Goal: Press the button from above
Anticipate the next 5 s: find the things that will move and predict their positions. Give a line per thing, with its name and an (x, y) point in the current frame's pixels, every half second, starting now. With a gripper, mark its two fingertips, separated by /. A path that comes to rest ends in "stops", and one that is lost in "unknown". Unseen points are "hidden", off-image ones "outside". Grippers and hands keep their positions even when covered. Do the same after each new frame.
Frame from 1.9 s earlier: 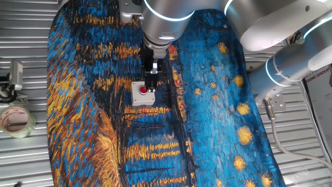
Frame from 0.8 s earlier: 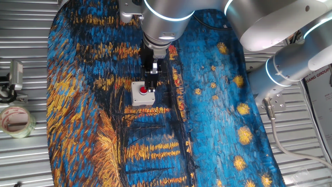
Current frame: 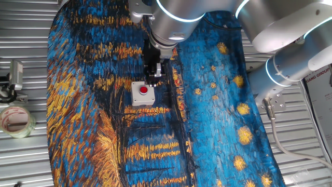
gripper: (147, 81)/(145, 67) (146, 76)/(145, 73) (145, 75)/(145, 75) (149, 75)/(149, 75) (148, 75)/(148, 75) (147, 79)/(147, 79) (147, 80)/(147, 80) (147, 81)/(147, 81) stops

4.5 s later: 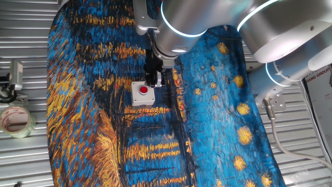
gripper: (147, 81)/(147, 81) (147, 83)/(147, 79) (148, 85)/(146, 77) (149, 89)/(146, 72) (149, 91)/(146, 69) (151, 93)/(146, 66) (151, 93)/(146, 65) (150, 92)/(146, 68) (149, 91)/(146, 69) (149, 90)/(146, 71) (149, 88)/(146, 72)

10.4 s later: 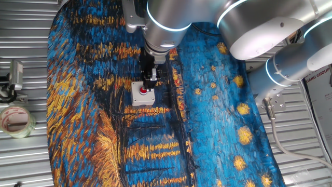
gripper: (145, 87)/(142, 71) (144, 88)/(141, 72) (144, 88)/(141, 73) (144, 88)/(141, 73) (144, 88)/(141, 72) (143, 85)/(141, 75) (143, 86)/(141, 76) stops

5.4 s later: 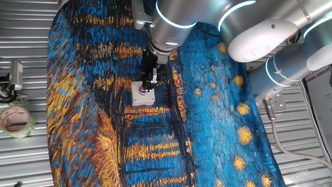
gripper: (143, 88)/(142, 79) (144, 86)/(143, 76) (146, 84)/(145, 74) (151, 82)/(149, 71) (153, 80)/(151, 69) (155, 80)/(153, 69) (154, 80)/(153, 69) (154, 82)/(153, 67) stops

